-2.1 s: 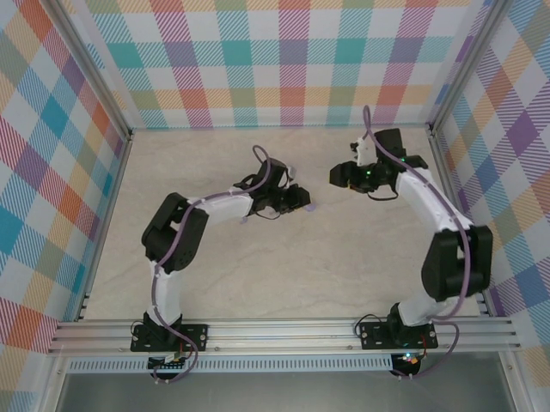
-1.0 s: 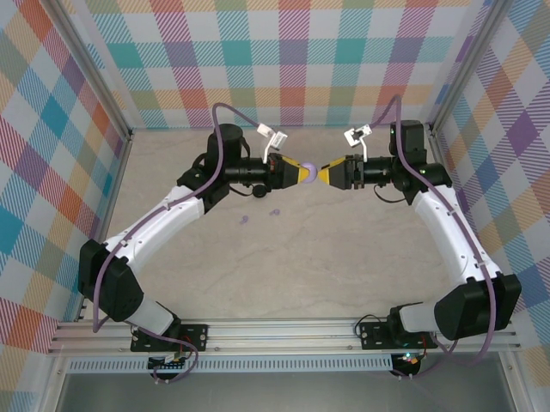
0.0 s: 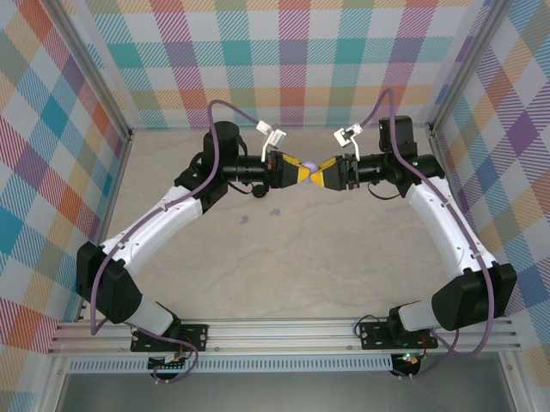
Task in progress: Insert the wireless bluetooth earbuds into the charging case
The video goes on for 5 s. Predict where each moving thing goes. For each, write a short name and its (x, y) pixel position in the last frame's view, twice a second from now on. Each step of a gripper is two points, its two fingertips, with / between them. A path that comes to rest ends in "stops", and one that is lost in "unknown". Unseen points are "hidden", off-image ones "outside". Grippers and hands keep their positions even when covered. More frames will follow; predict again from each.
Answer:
robot's left gripper: (306, 169)/(307, 171) (305, 166)/(309, 173) (302, 163)/(306, 171) (303, 168)/(305, 173) (308, 171)/(310, 176) (309, 173)/(310, 176) (305, 170)/(307, 174) (301, 174)/(303, 178) (303, 175)/(304, 180) (304, 176)/(305, 181) (305, 183)/(306, 188)
robot's right gripper: (311, 179)/(312, 175) (312, 175)/(312, 173) (314, 172)/(315, 170) (313, 173)/(314, 171) (313, 173)/(314, 171) (313, 174)/(314, 171) (318, 177)/(324, 168) (318, 176)/(325, 166) (312, 177)/(318, 167) (309, 178)/(316, 167) (311, 170)/(320, 159)

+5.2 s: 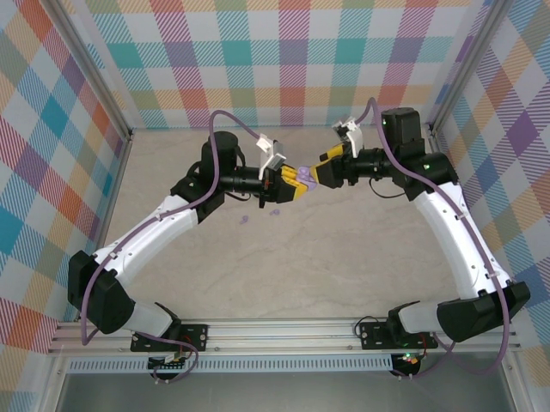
purple charging case: (305, 179) (294, 179) (282, 180) (271, 181) stops
purple earbud: (275, 212) (275, 212) (275, 212) (275, 212) (275, 212) (276, 212) hidden hidden hidden (289, 209) hidden
robot's left gripper: (306, 183)/(306, 188) (295, 179)/(296, 184) (276, 178)/(277, 183) (270, 185)/(271, 189) stops
robot's right gripper: (311, 170)/(321, 159) (320, 161)/(334, 151) (312, 178)/(327, 176) (285, 205)/(297, 204) (273, 209)/(283, 208) (272, 211)/(282, 210) (275, 214)/(282, 213) (279, 213)/(285, 212) (286, 212)/(295, 210) stops

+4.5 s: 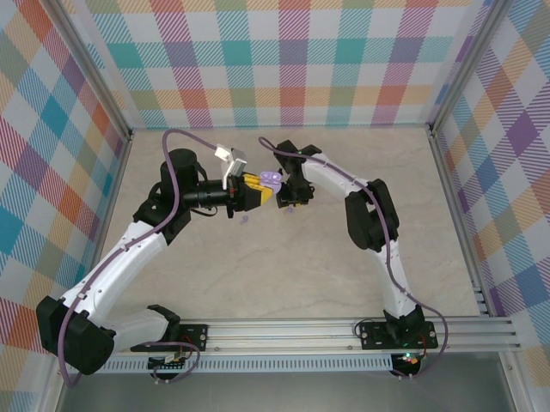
purple earbud: (289, 209) hidden hidden hidden hidden (302, 221) (302, 221) (302, 221) (300, 218) stops
robot's right gripper: (284, 206)/(294, 205) (284, 210)/(292, 209) (289, 212)/(294, 210) (296, 220)/(300, 217) (297, 220)/(302, 217) (297, 220)/(304, 217) (296, 221)/(303, 221) (295, 226)/(302, 226) (296, 220)/(304, 220) (293, 217)/(304, 215) (292, 215)/(302, 214)

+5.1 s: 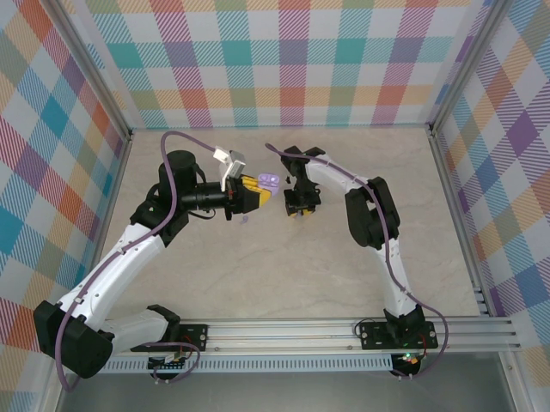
robot's left gripper: (267, 189)/(268, 193) (267, 189)/(268, 193) (267, 189)/(268, 193) (267, 189)/(268, 193) (266, 190)/(268, 194) (266, 192)/(268, 196) (262, 190)/(265, 193) (261, 189)/(264, 191) (263, 189)/(266, 191) (267, 187)/(270, 189) (272, 180)/(274, 182)
robot's right gripper: (293, 215)/(302, 214) (296, 216)/(303, 214) (298, 218)/(306, 216) (298, 218)/(306, 217) (300, 217)/(305, 217) (303, 217)/(308, 216) (307, 208)/(313, 208) (310, 196)/(316, 197) (304, 186)/(310, 186) (298, 167)/(303, 167) (286, 162)/(291, 160)

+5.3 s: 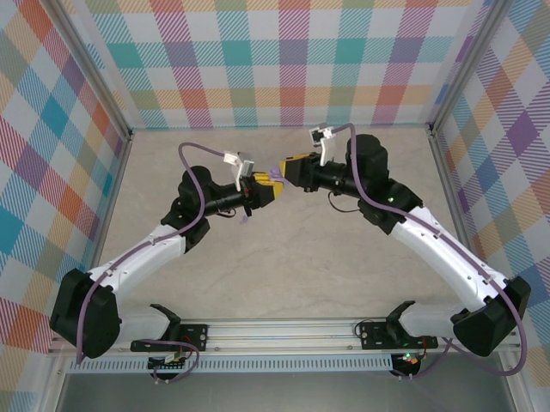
robot's right gripper: (280, 164)/(285, 162) (277, 165)/(283, 162) (278, 164)/(284, 160) (278, 164)/(284, 161) (278, 165)/(284, 162) (278, 165)/(285, 161) (278, 165)/(285, 161) (277, 166)/(286, 162) (281, 166)/(293, 160) (300, 166)/(310, 162) (292, 177)/(300, 173)

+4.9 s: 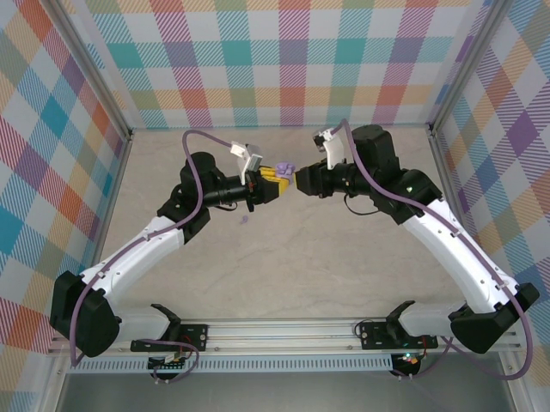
purple charging case: (284, 173) (285, 175) (286, 177) (286, 177) (285, 175) (276, 172) (267, 168) stops
purple earbud: (283, 168) (283, 170) (283, 172) (283, 172) (282, 170) (272, 167) (264, 164) stops
robot's left gripper: (286, 178)/(288, 182) (286, 179)/(288, 183) (287, 181)/(289, 185) (289, 184)/(291, 188) (286, 180)/(288, 184) (274, 175)/(277, 179) (259, 170)/(263, 174) stops
robot's right gripper: (293, 176)/(301, 172) (290, 177)/(298, 173) (292, 175)/(300, 171) (291, 176)/(300, 172) (307, 169)/(320, 166) (303, 190)/(315, 190) (268, 212)/(278, 213) (244, 214)/(254, 214) (240, 217)/(249, 217) (240, 219)/(250, 218) (245, 219)/(253, 217)

